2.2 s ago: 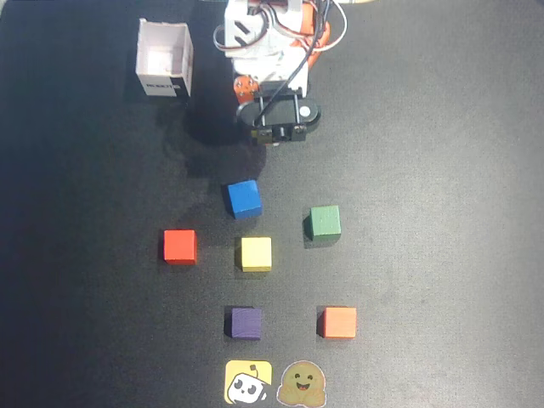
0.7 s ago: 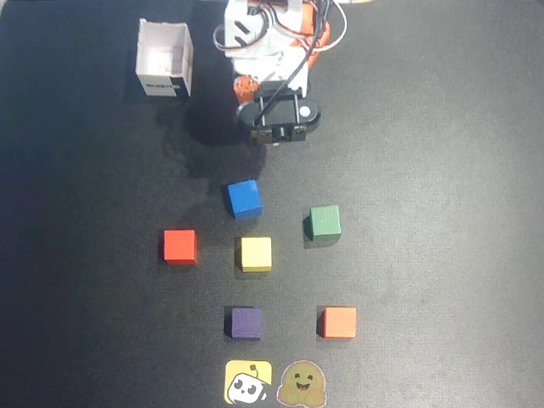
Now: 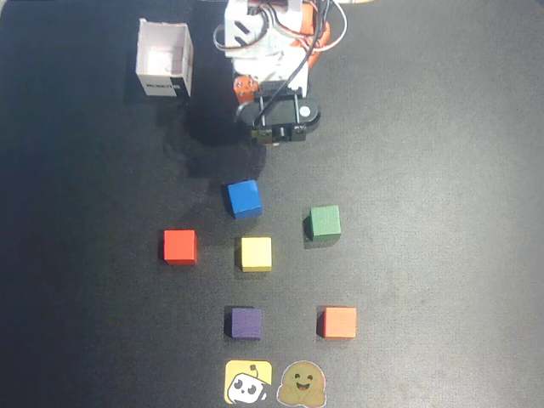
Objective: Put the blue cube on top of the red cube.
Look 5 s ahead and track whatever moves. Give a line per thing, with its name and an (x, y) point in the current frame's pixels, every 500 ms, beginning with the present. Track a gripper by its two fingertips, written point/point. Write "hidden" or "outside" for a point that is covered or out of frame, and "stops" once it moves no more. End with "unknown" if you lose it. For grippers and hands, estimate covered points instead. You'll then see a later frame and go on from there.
gripper: (270, 144)/(269, 144) (270, 144)/(269, 144) (270, 144)/(269, 144) (270, 144)/(269, 144) (269, 144)/(266, 144) (271, 152)/(247, 151) (264, 197)/(241, 201) (268, 196)/(244, 203) (267, 197)/(240, 202) (259, 198)/(233, 203) (261, 192)/(238, 197)

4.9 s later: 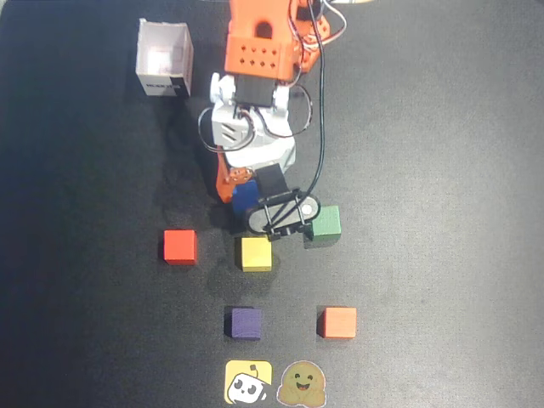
blue cube: (246, 199) (253, 197) (243, 193) (227, 194) (191, 219) (183, 230) (178, 234) stops
gripper: (262, 192)/(237, 197) (262, 192)/(245, 195) (256, 189)/(239, 190) (238, 204)/(220, 201) (201, 227)/(184, 221) (197, 235)/(180, 230) (189, 239)/(170, 235) (186, 241)/(167, 237) (187, 239)/(169, 235) stops

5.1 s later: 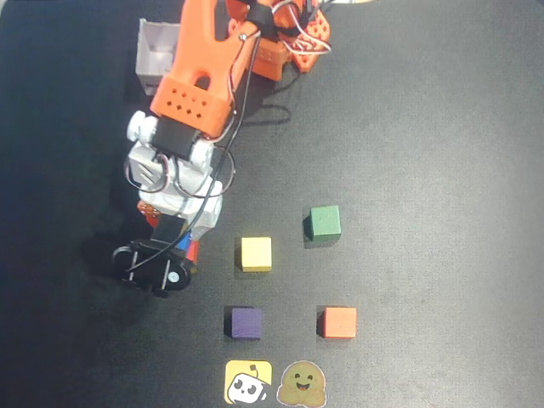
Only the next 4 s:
gripper: (188, 239)/(171, 233) (190, 240)/(172, 234) (190, 243)/(164, 234) (193, 243)/(164, 231) (206, 227)/(189, 223) (263, 188)/(263, 188) (274, 165)/(274, 165) (277, 144)/(276, 144) (277, 144)/(276, 144)

